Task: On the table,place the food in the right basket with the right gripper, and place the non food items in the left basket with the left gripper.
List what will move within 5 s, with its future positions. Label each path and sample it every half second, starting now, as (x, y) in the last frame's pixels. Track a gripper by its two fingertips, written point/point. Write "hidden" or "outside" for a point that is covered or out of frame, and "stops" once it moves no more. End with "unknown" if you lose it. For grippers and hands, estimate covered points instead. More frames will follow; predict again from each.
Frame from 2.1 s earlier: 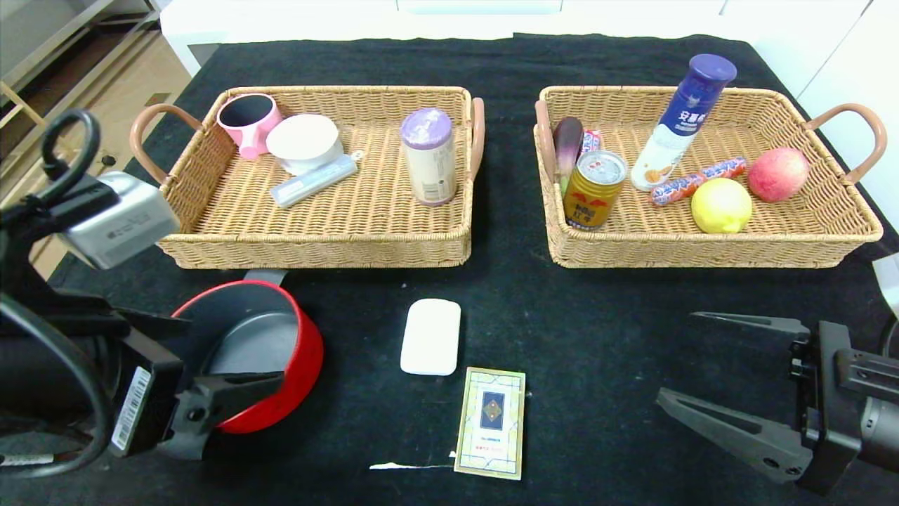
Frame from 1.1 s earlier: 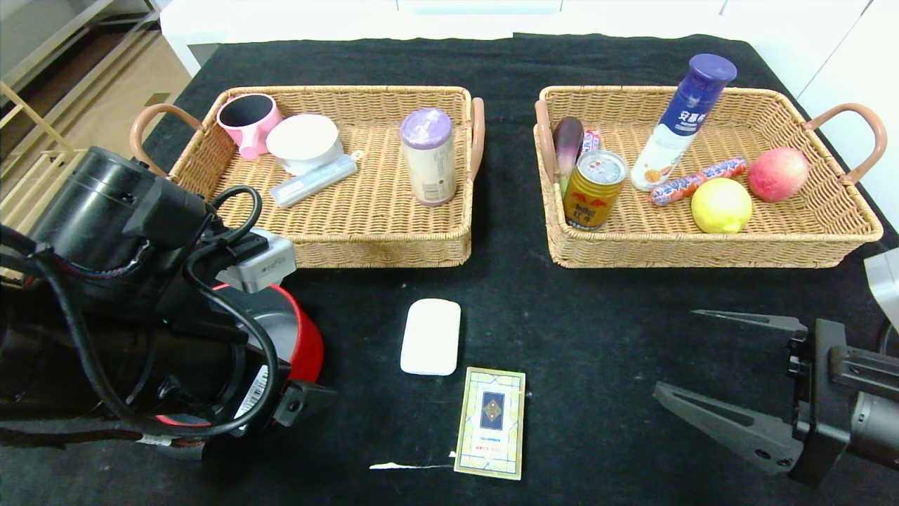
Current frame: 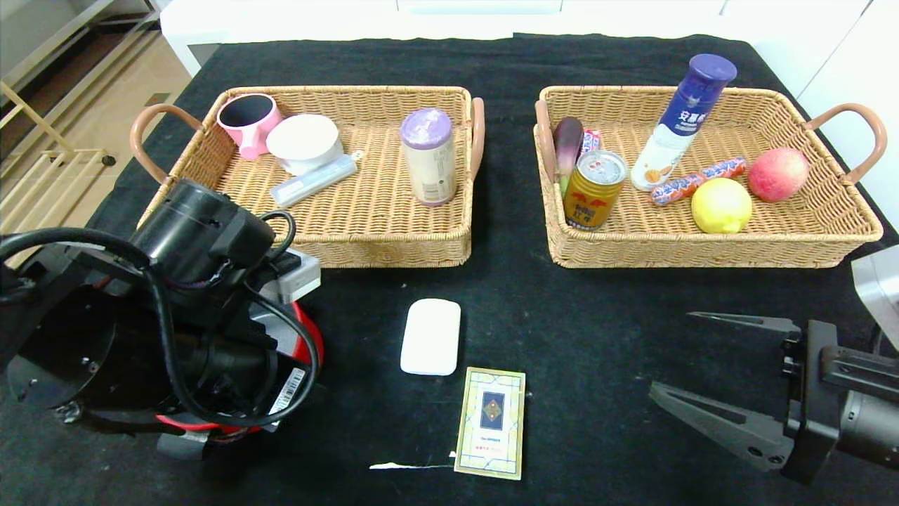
red pot: (244, 358) (235, 361) (221, 347) (207, 332) (199, 309) (230, 231) (262, 153) (289, 121) (311, 145) (333, 171) (340, 177)
robot's left gripper: (274, 374)/(315, 392) (292, 385)/(299, 388) (292, 386)/(299, 389) (282, 379)/(289, 383) (248, 329)/(256, 332) (253, 210)/(261, 212) (314, 136)/(322, 138) (343, 133)/(350, 135) (351, 149)/(358, 150) (334, 150)/(374, 159) (318, 148)/(381, 163)

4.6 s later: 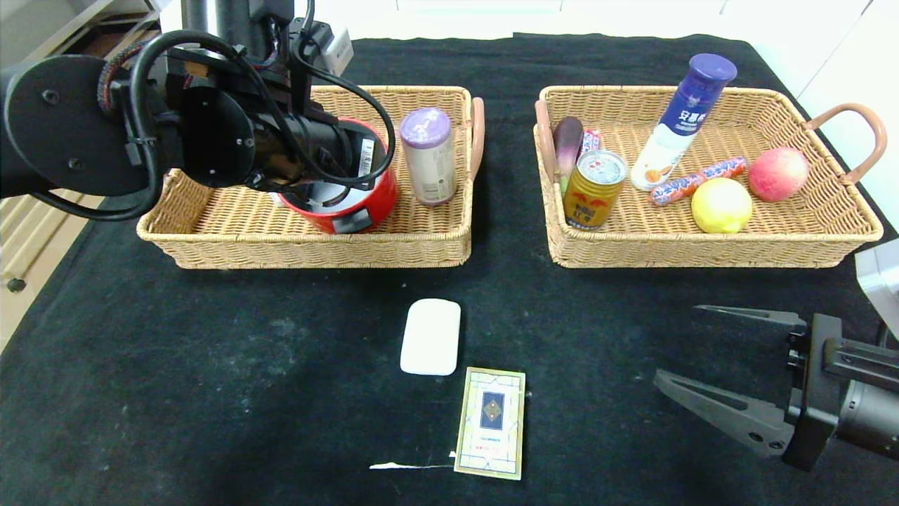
robot's left gripper: (330, 149)/(377, 160) (313, 154)/(380, 171) (289, 203)/(372, 218) (325, 268)/(413, 279) (358, 307)/(447, 317) (374, 322)/(458, 334) (385, 326)/(468, 340) (390, 329)/(471, 344) (391, 332)/(471, 347) (406, 337)/(454, 346) (404, 336)/(450, 345)

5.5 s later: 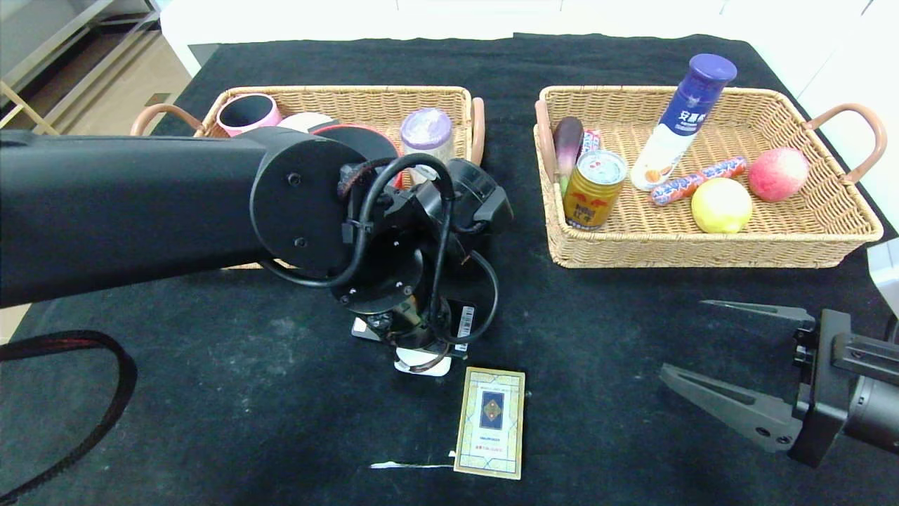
white soap bar: (426, 337) (406, 308) (371, 251) (345, 185) (350, 158) (354, 161) (361, 186) (362, 191) (362, 191) hidden (362, 191)
robot's left gripper: (402, 336)/(448, 343) (387, 312)/(438, 316) (345, 251)/(398, 247) (320, 180)/(368, 169) (332, 154)/(376, 142) (329, 147)/(373, 136) (321, 151)/(382, 135) (314, 155)/(385, 138) (332, 187)/(414, 177) (378, 245)/(466, 245) (415, 313)/(506, 327)

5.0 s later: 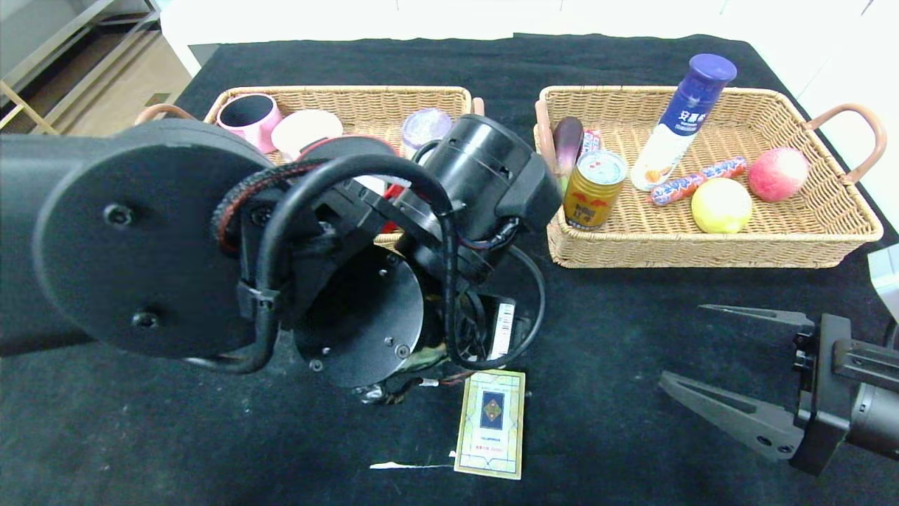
gold-edged card box: (490, 423) (490, 423) (490, 423) (490, 423) (490, 423) (490, 423) (490, 423) (489, 423) (474, 400) (438, 344) (402, 287)
robot's left gripper: (415, 313)/(506, 327) (445, 341)/(538, 363) (446, 373)/(539, 397) (449, 394)/(542, 419) (450, 401)/(541, 425) (445, 403)/(535, 426) (464, 409)/(517, 423) (466, 410)/(518, 424) (464, 406)/(516, 418) (450, 360)/(506, 367) (376, 286)/(432, 279)
robot's right gripper: (670, 377)/(705, 313) (674, 371)/(710, 307) (680, 367)/(715, 303) stops

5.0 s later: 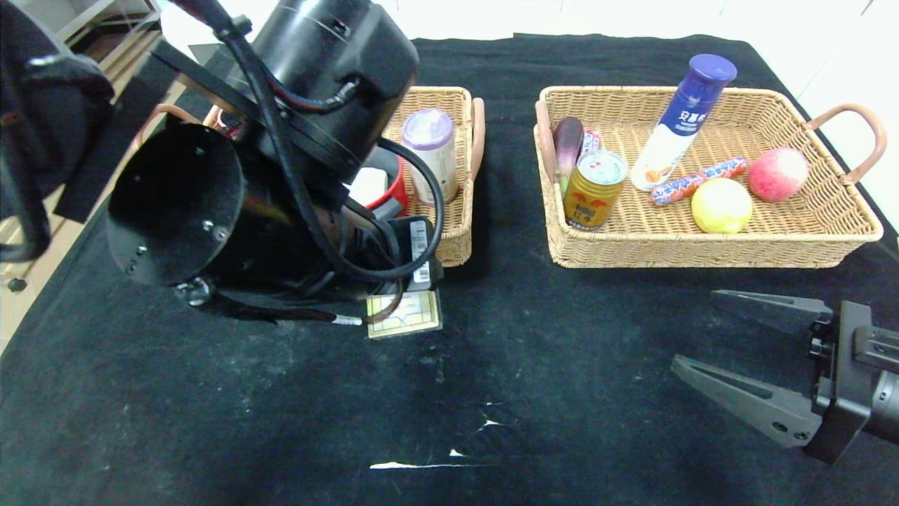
gold-edged card box: (402, 287) (342, 214) (325, 175) (329, 155) (335, 155) (341, 184) stops
robot's left gripper: (376, 286)/(432, 279) (317, 212)/(369, 201) (300, 167)/(349, 157) (300, 142)/(344, 131) (304, 144)/(353, 133) (296, 151)/(362, 138) (277, 167)/(354, 153) (231, 234)/(326, 227) (137, 285)/(245, 282) (77, 288)/(191, 297) outside/(51, 273)
robot's right gripper: (683, 361)/(719, 298) (683, 363)/(719, 300) (685, 359)/(721, 297) (688, 358)/(723, 294) (692, 356)/(727, 292) (694, 357)/(729, 292) (696, 357)/(731, 291) (696, 358)/(731, 293) (706, 355)/(741, 289) (729, 341)/(767, 281) (834, 376)/(872, 318)

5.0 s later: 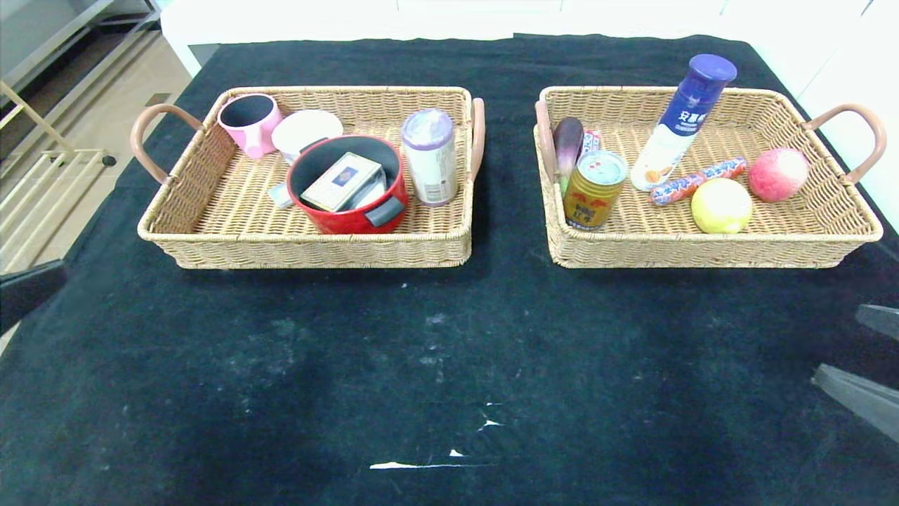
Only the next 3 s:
robot's left gripper: outside/(51, 273) outside outside outside outside outside outside
robot's right gripper: (834, 376)/(872, 318) outside outside outside outside outside outside

